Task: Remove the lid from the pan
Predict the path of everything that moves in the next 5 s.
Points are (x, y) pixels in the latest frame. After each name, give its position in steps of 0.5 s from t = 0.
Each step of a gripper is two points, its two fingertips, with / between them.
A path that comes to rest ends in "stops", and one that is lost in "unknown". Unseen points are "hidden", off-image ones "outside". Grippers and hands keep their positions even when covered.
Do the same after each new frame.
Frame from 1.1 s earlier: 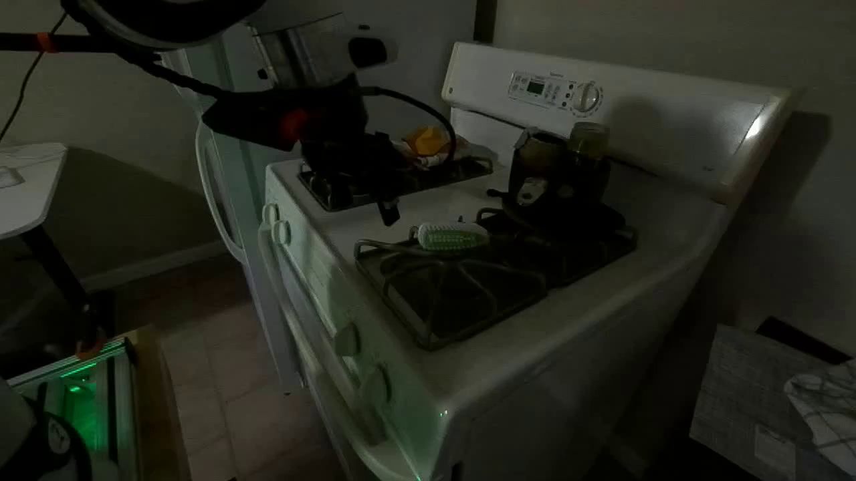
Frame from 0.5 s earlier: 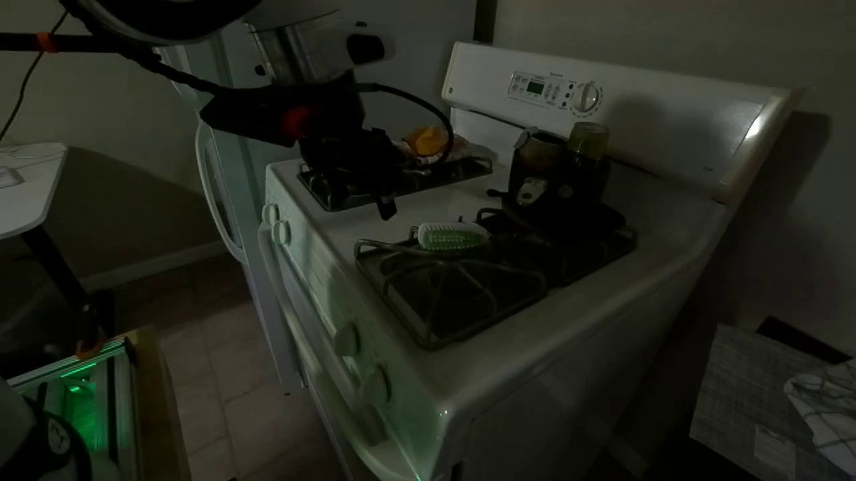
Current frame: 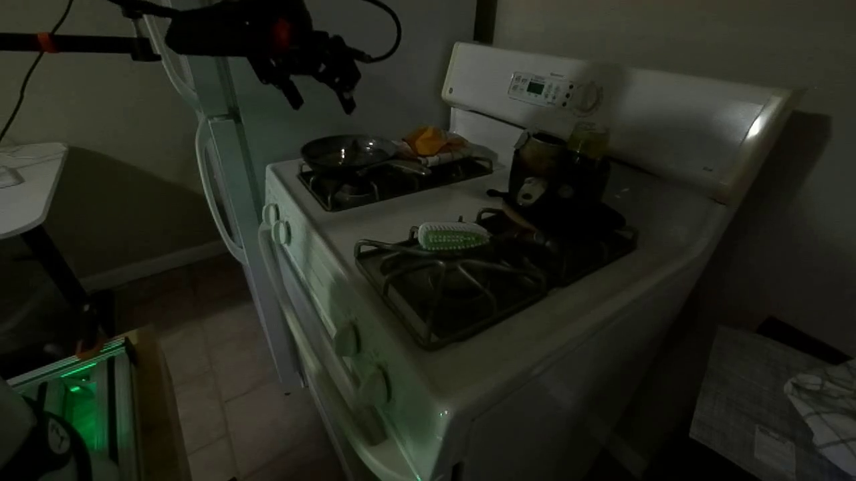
glass pan lid: (348, 152) (348, 152) (348, 152) (348, 152) (348, 152) (348, 152) (350, 152) (351, 139) (363, 101) (368, 110) (393, 113)
gripper: (350, 111)/(302, 107) (346, 89)/(300, 90) (347, 93)/(302, 93) (362, 128)/(322, 129) (358, 149)/(327, 151) (357, 156)/(339, 155) (352, 155)/(345, 154) (353, 132)/(346, 132) (364, 96)/(357, 95) (372, 103)/(365, 102) (421, 91)/(415, 90)

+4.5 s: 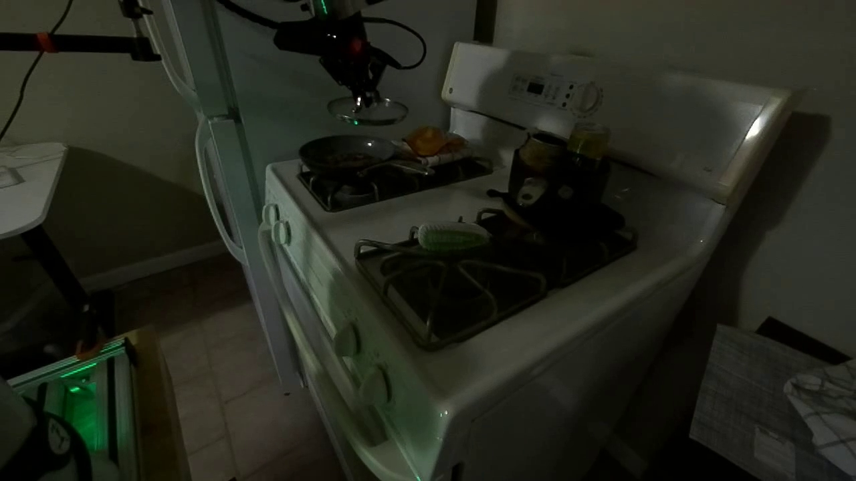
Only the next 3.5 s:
glass pan lid: (366, 110) (392, 113) (417, 116) (428, 124) (431, 134) (431, 137) (426, 139) (424, 140)
gripper: (369, 104)/(362, 103) (419, 91)/(413, 90) (424, 106)/(419, 105) (438, 123)/(433, 122) (431, 129)/(426, 129) (438, 127)/(424, 125) (443, 71)/(414, 68) (416, 38)/(378, 33)

